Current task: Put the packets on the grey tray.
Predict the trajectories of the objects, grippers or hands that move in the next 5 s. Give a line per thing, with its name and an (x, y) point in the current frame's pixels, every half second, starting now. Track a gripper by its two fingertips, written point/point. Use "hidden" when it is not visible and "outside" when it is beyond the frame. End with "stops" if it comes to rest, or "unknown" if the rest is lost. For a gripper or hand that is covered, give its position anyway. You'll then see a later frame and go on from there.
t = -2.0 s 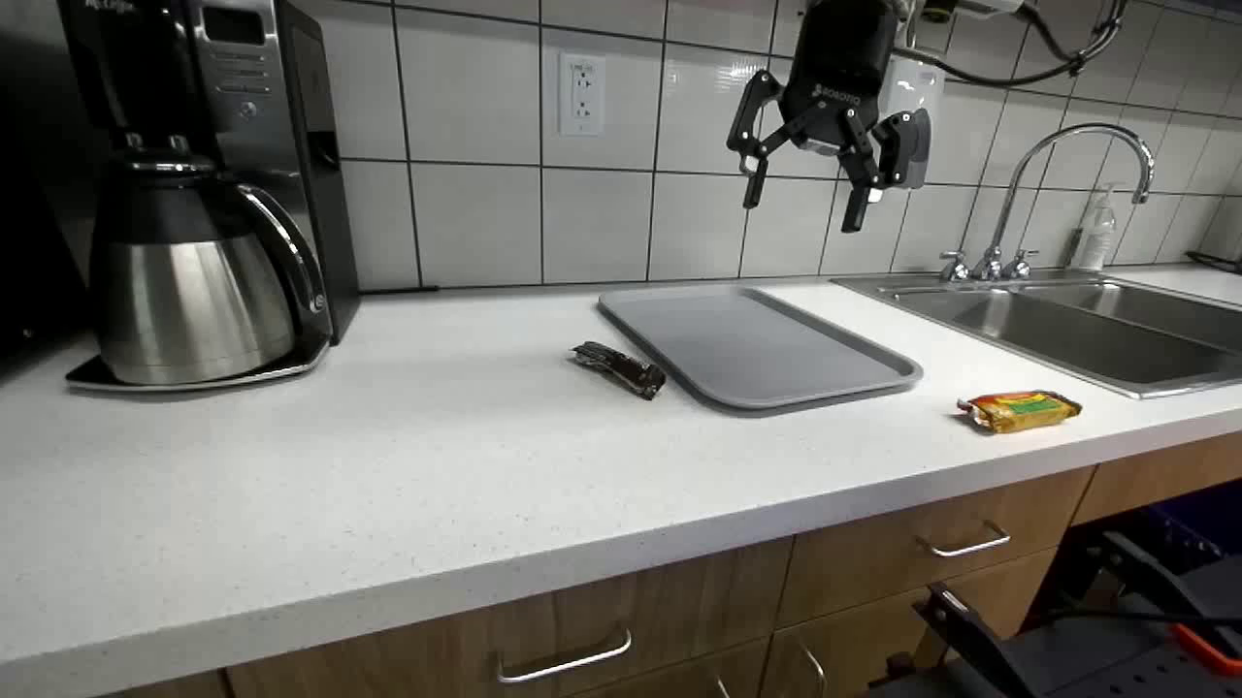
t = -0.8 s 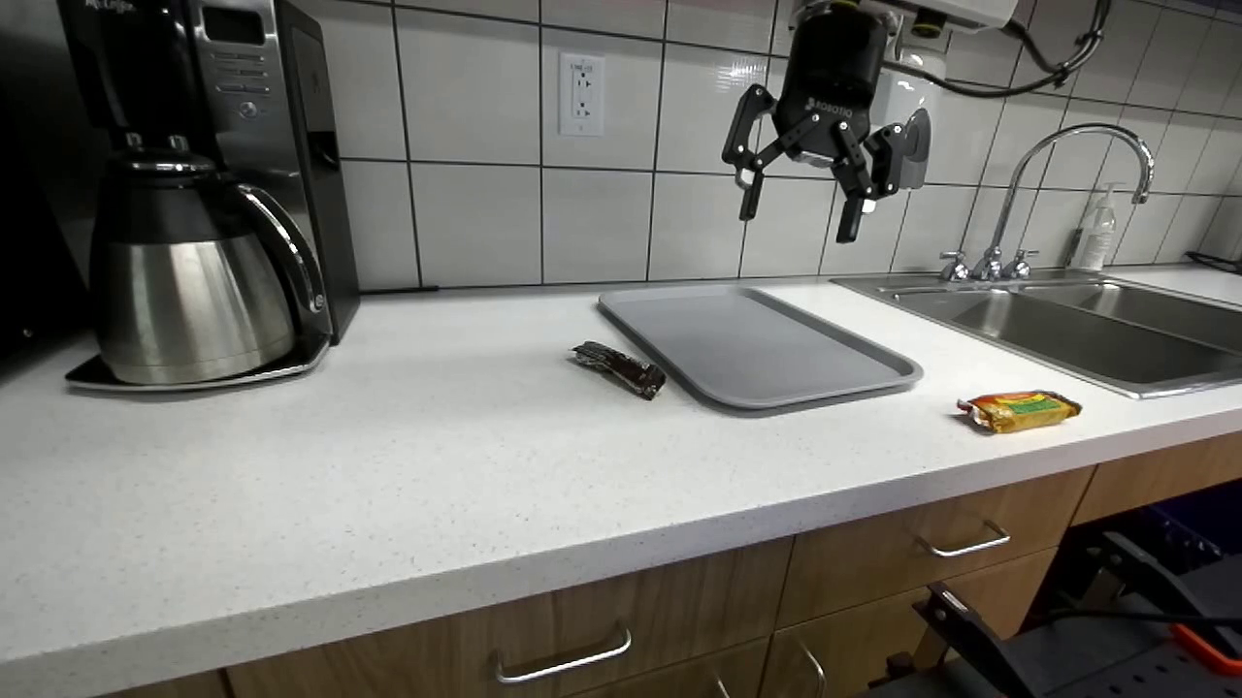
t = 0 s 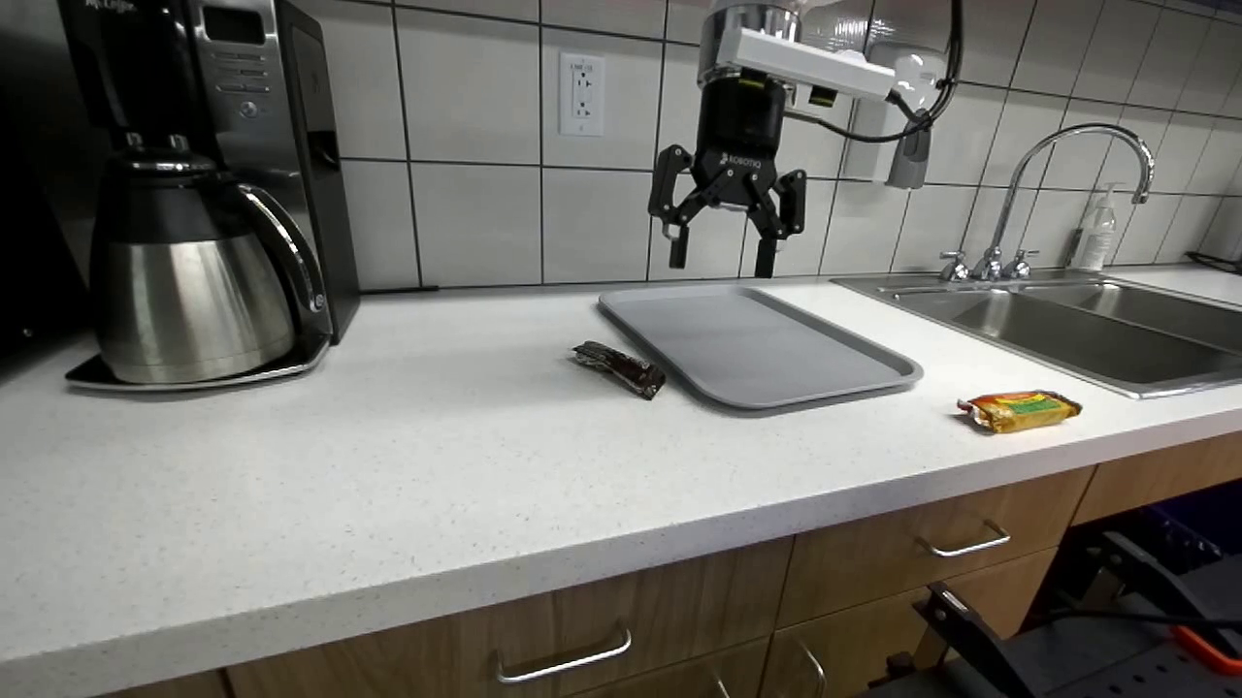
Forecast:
dark brown snack packet: (619, 368) (619, 368) (619, 368) (619, 368) (619, 368) (620, 368) (621, 368) (619, 358) (615, 341) (611, 324) (641, 301)
gripper: (758, 278)/(681, 270) (702, 305)/(630, 300) (673, 325)/(607, 330) (657, 347)/(594, 358) (647, 358)/(586, 370) (640, 358)/(579, 370) (640, 360)/(580, 372) (625, 373)/(598, 379) (619, 375)/(604, 378) (613, 346)/(598, 348) (647, 302)/(632, 303)

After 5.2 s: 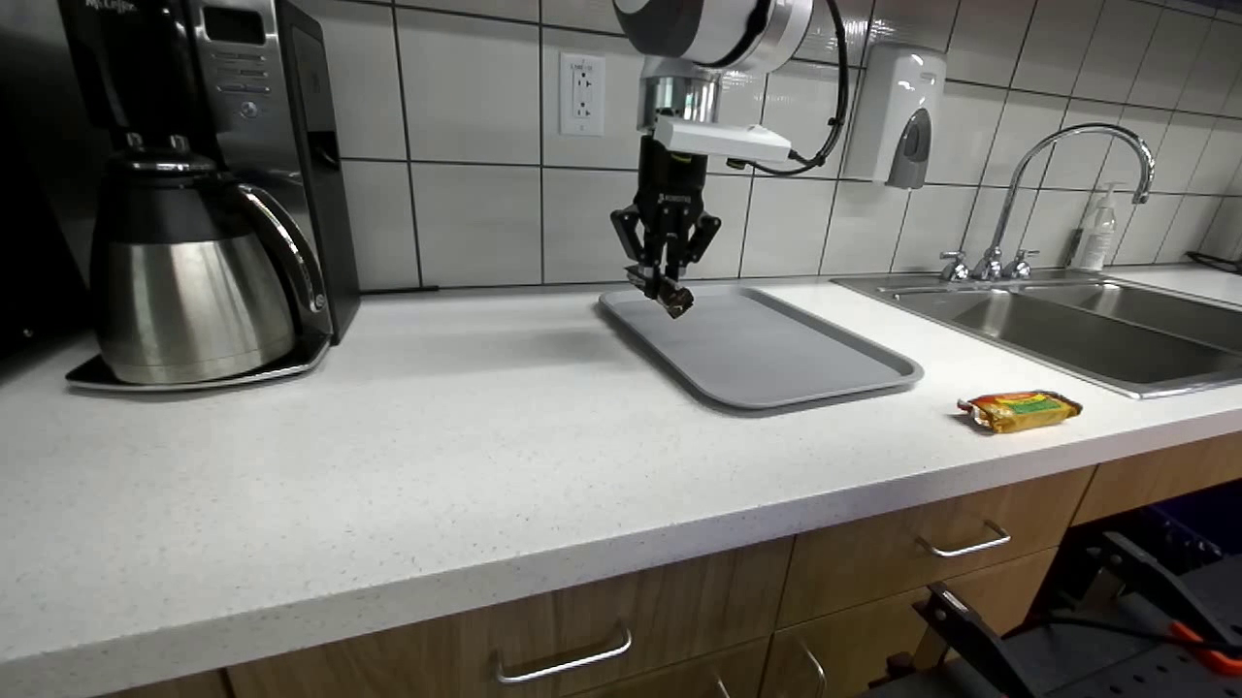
dark brown snack packet: (660, 291) (691, 287) (709, 311) (714, 341) stops
gripper: (667, 297)/(652, 298) (697, 294)/(683, 295) (719, 319)/(704, 319) (721, 350)/(707, 351) (724, 354)/(701, 355) (739, 328)/(683, 330) (751, 290)/(690, 290) (797, 281)/(734, 280) (855, 279)/(783, 275) (905, 289)/(820, 282) (973, 297)/(877, 285)

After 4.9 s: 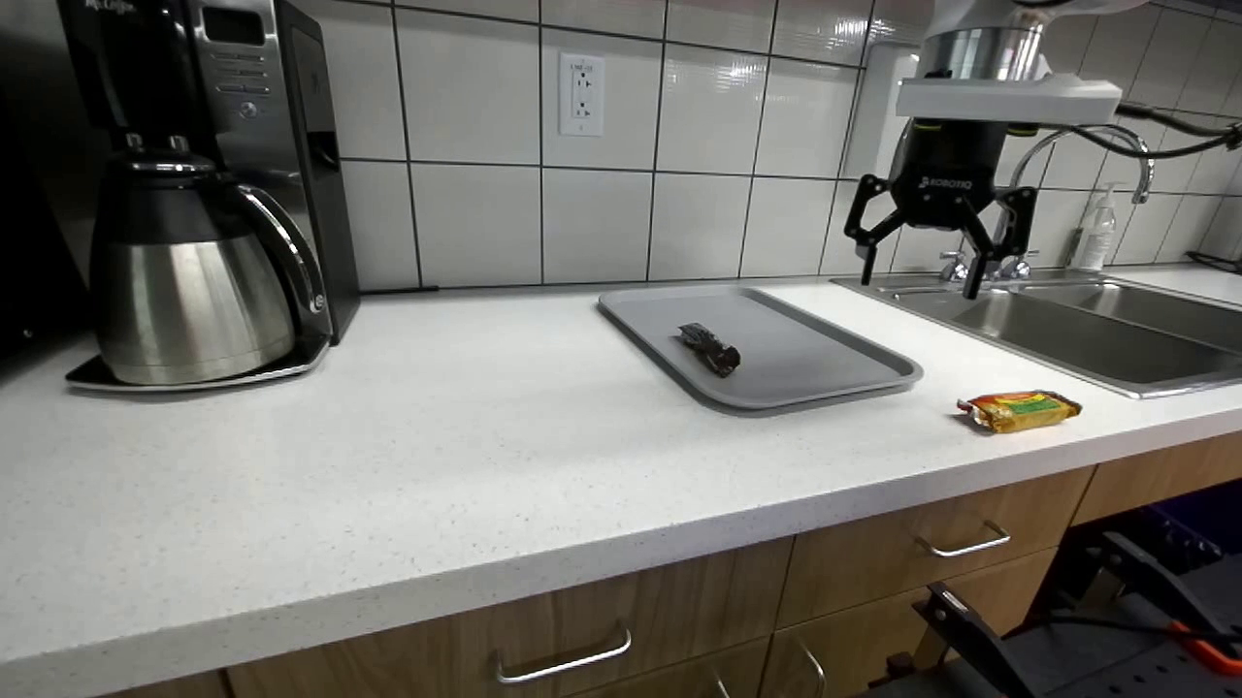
yellow and green snack packet: (1019, 411) (1019, 411) (1019, 411) (1019, 411) (1019, 411) (1019, 411) (1019, 411) (1023, 413) (1025, 412) (1010, 392) (972, 339)
gripper: (963, 297)/(868, 285) (1031, 310)/(929, 293) (1070, 343)/(964, 322) (1092, 356)/(986, 335) (1089, 386)/(986, 362) (1090, 413)/(989, 388) (1093, 428)/(991, 401) (1075, 433)/(991, 410) (1053, 431)/(1006, 418) (1034, 411)/(990, 398) (992, 352)/(953, 339)

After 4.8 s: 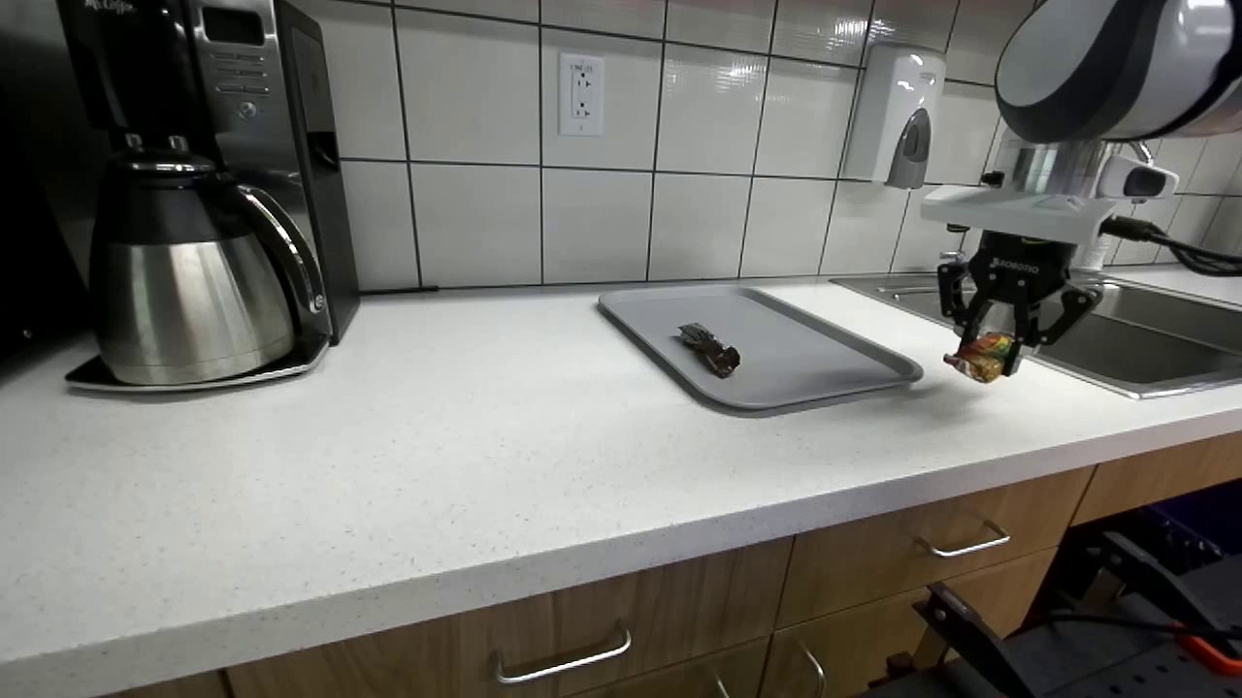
yellow and green snack packet: (984, 357) (953, 311) (909, 302) (871, 318) (839, 341) (830, 352) stops
gripper: (1006, 373)/(965, 360) (973, 326)/(935, 314) (931, 310)/(896, 299) (885, 326)/(850, 318) (856, 355)/(822, 348) (852, 365)/(806, 357) (858, 348)/(788, 335) (858, 312)/(786, 299) (875, 294)/(796, 281) (892, 283)/(804, 270) (930, 286)/(830, 274)

